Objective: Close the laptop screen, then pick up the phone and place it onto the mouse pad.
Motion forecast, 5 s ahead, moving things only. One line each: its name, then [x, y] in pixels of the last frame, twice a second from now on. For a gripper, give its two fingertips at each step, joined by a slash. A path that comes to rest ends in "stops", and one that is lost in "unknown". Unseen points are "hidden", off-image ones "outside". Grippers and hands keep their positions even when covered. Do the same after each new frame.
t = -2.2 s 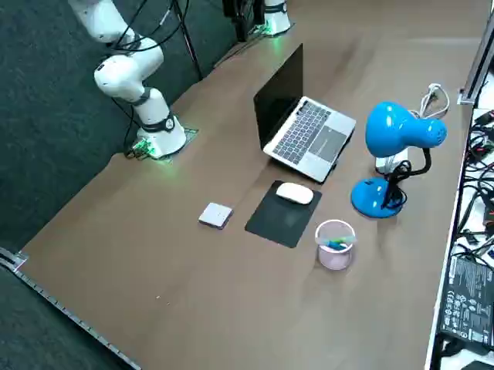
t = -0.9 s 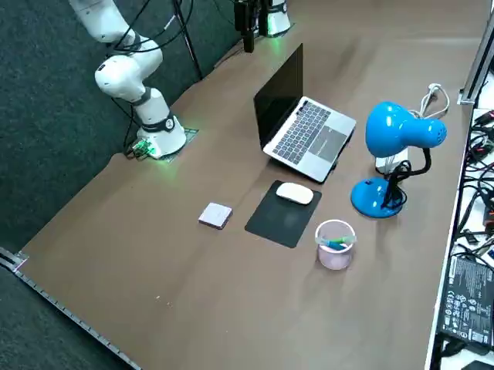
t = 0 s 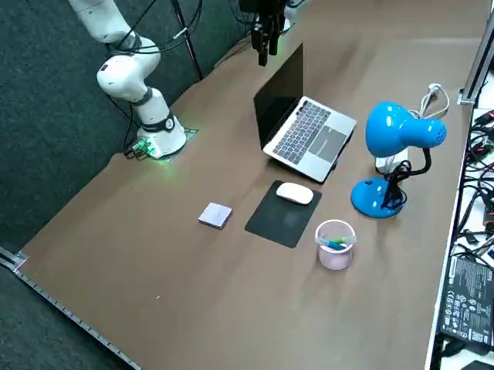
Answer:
silver laptop: [299, 123] [299, 123] [300, 123] [301, 123] [303, 123] [305, 126] [308, 129] [310, 132] [310, 135] stops
black robot gripper: [262, 65]/[272, 54] [266, 70]/[272, 64] [270, 75]/[274, 71] [276, 77]/[280, 73] [282, 79]/[285, 75] [289, 89]/[293, 85] [297, 99]/[301, 95] [304, 110]/[307, 106] [305, 121]/[309, 117] [307, 132]/[310, 128] [292, 129]/[295, 125]

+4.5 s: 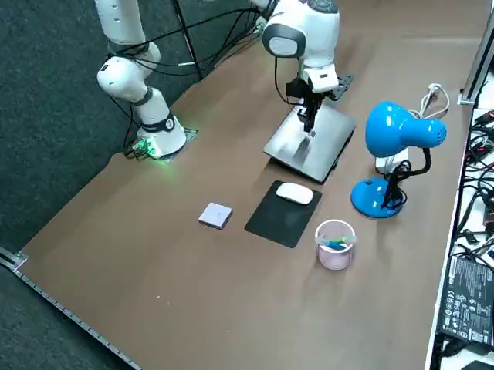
black robot gripper: [307, 132]/[310, 128] [292, 129]/[295, 125] [277, 126]/[280, 122] [257, 128]/[261, 124] [223, 157]/[227, 153] [217, 176]/[221, 172] [212, 195]/[215, 191] [207, 212]/[210, 208] [205, 219]/[208, 215] [204, 226]/[207, 222] [202, 232]/[207, 226]

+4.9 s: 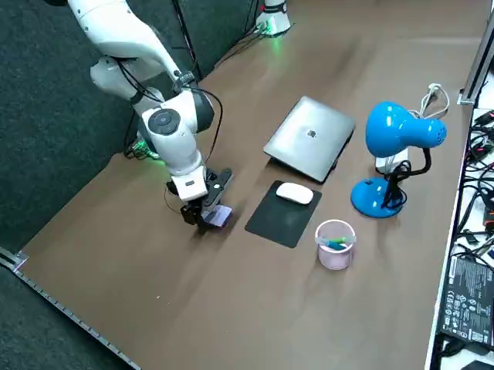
black robot gripper: [202, 232]/[206, 227] [201, 229]/[213, 217] [201, 227]/[221, 207] stops

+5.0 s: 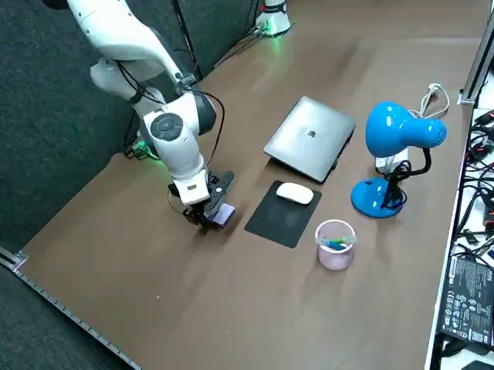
black robot gripper: [204, 231]/[220, 207] [205, 229]/[221, 205] [206, 227]/[221, 203] [207, 226]/[222, 202] [209, 226]/[223, 201] [211, 225]/[224, 200] [212, 225]/[225, 200] [213, 226]/[226, 200] [214, 226]/[227, 201] [214, 225]/[227, 201] [216, 222]/[226, 202]

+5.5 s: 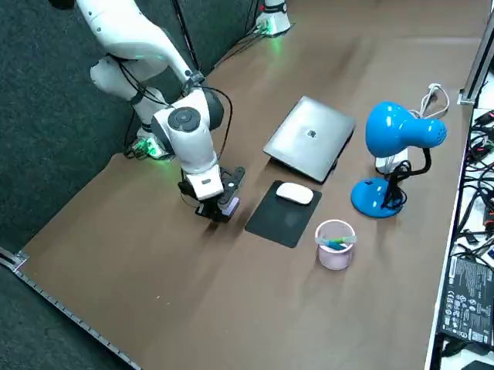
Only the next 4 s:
black robot gripper: [216, 221]/[225, 205] [216, 212]/[221, 203] [218, 203]/[221, 199] [224, 196]/[227, 192] [230, 189]/[233, 185] [235, 176]/[238, 172] [248, 153]/[251, 149] [262, 128]/[266, 125] [274, 108]/[278, 105]

